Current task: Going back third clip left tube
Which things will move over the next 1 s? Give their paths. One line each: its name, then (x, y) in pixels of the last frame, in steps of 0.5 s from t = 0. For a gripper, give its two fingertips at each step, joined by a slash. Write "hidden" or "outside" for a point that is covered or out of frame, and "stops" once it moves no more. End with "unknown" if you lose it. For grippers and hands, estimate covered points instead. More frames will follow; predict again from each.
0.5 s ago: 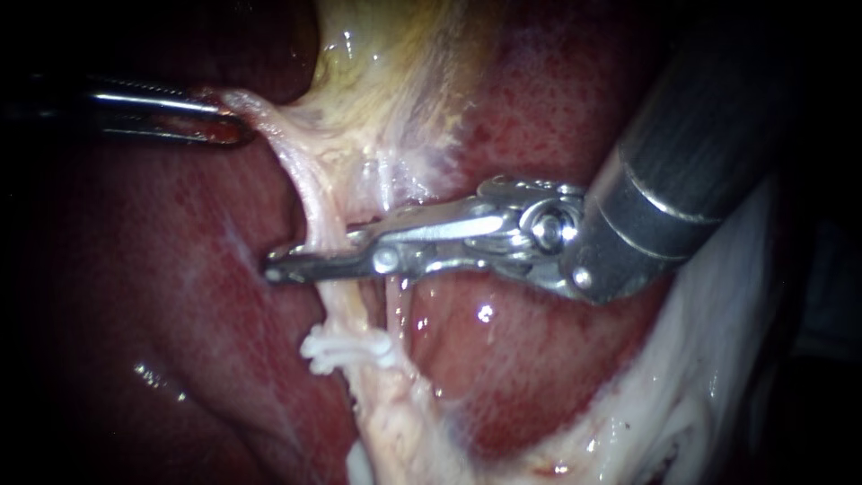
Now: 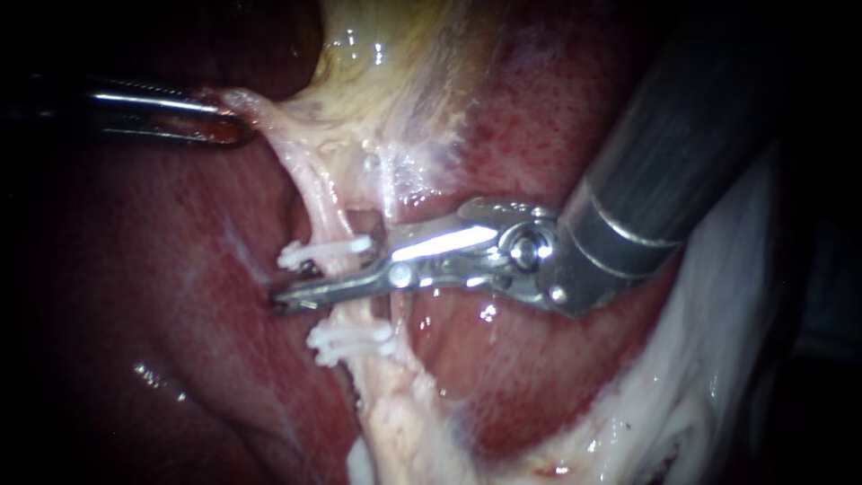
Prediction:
right gripper: (275, 279)/(271, 306) (321, 252)/(323, 309) (462, 226)/(461, 311)

